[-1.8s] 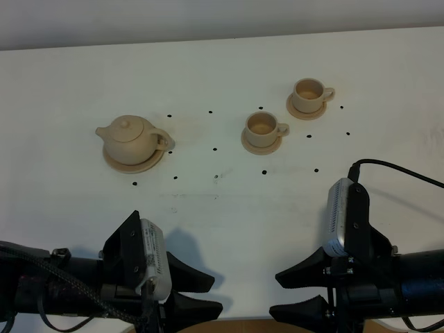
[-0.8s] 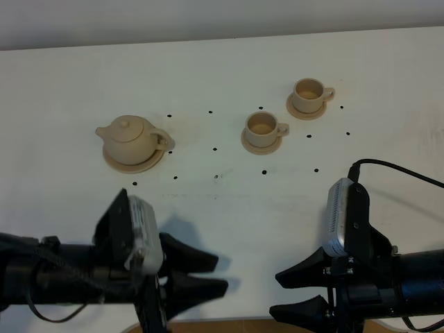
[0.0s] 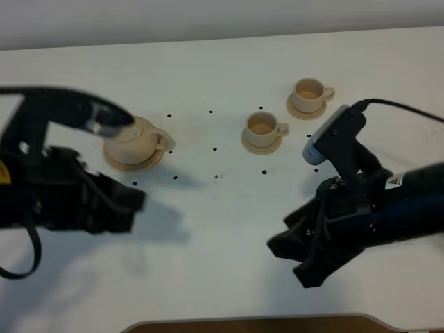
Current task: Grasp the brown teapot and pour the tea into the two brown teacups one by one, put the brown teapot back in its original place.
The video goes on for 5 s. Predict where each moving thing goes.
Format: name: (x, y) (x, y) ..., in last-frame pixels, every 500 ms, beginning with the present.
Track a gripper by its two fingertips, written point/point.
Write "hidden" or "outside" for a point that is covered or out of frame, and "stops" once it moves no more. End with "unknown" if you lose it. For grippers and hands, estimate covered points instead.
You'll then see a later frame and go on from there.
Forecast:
left gripper: (137, 194)/(144, 200) (120, 165)/(119, 175) (150, 137)/(146, 156) (180, 108)/(172, 137) (186, 101)/(178, 133) (186, 101)/(178, 133) (186, 101)/(178, 133) (186, 102)/(178, 133) (185, 109)/(178, 139) (184, 137)/(203, 143) (193, 139)/(217, 132)
right gripper: (284, 221)/(268, 245) (392, 239)/(382, 263) outside outside outside outside outside outside outside outside outside

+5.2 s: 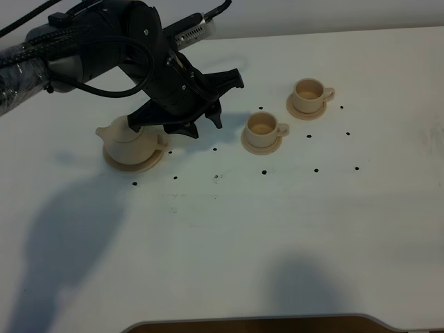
brown teapot: (132, 140) (132, 140) (132, 140) (132, 140) (132, 140) (132, 142) (131, 146) (130, 148) (129, 150) stops
left gripper: (196, 137)/(221, 128) (180, 133)/(198, 129) (164, 129)/(175, 131) (165, 132)/(174, 136) (172, 138)/(181, 142) (174, 147)/(184, 152) (164, 157)/(174, 164) (165, 162)/(175, 171) (153, 168)/(168, 180) (137, 169)/(156, 181) (134, 164)/(156, 172)

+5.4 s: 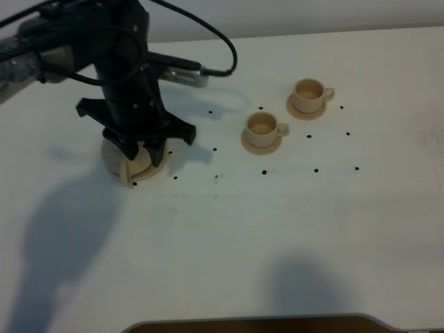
left gripper: (132, 160)/(156, 166) (119, 168)/(144, 172) (105, 176)/(131, 178) (105, 175)/(130, 176) (108, 172)/(133, 173) (110, 173)/(134, 173) (114, 173)/(130, 173) (115, 174)/(129, 175) (116, 176)/(128, 177) (115, 174)/(126, 175) (112, 166)/(123, 169)

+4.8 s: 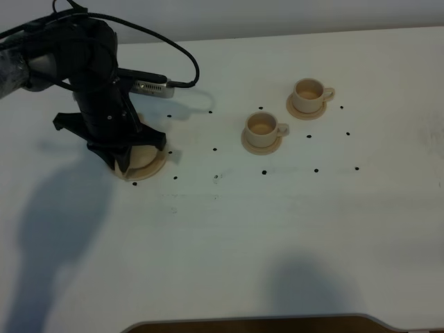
brown teapot: (132, 145) (132, 143) (131, 146) (130, 147) (129, 148) (129, 148) (130, 147) (132, 144) (135, 140) (138, 136) (142, 130)
large brown saucer: (137, 155) (137, 155) (137, 155) (137, 155) (137, 155) (138, 155) (138, 154) (139, 153) (140, 151) (142, 149) (143, 144)
left gripper: (114, 170)/(124, 172) (110, 162)/(121, 165) (109, 170)/(121, 172) (107, 174)/(122, 178) (104, 176)/(123, 182) (102, 175)/(122, 181) (103, 170)/(121, 177) (105, 165)/(122, 170) (109, 159)/(123, 164) (113, 154)/(124, 157) (117, 147)/(128, 150)

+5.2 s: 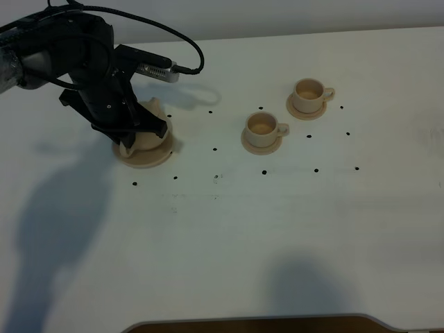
brown teapot: (143, 127) (137, 140) stops
left gripper: (118, 144)/(129, 148) (115, 163)/(126, 166) (108, 167)/(128, 173) (109, 163)/(129, 169) (110, 159)/(130, 164) (111, 156)/(132, 160) (109, 158)/(130, 163) (103, 159)/(124, 164) (104, 163)/(125, 168) (107, 162)/(127, 167) (109, 163)/(130, 167)

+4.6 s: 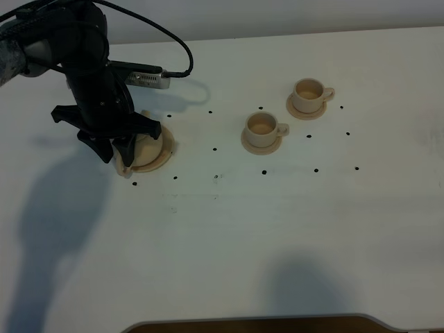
brown teapot: (137, 142) (137, 142) (138, 141) (139, 140) (139, 140) (136, 136) (137, 125) (162, 105) (201, 82) (241, 59) (265, 51)
left gripper: (107, 162)/(128, 166) (109, 164)/(130, 167) (112, 159)/(133, 163) (116, 160)/(130, 162) (117, 161)/(129, 163) (113, 157)/(123, 159) (110, 144)/(120, 147) (132, 123)/(141, 128) (169, 100)/(177, 106) (206, 77)/(213, 83) (228, 67)/(234, 75)

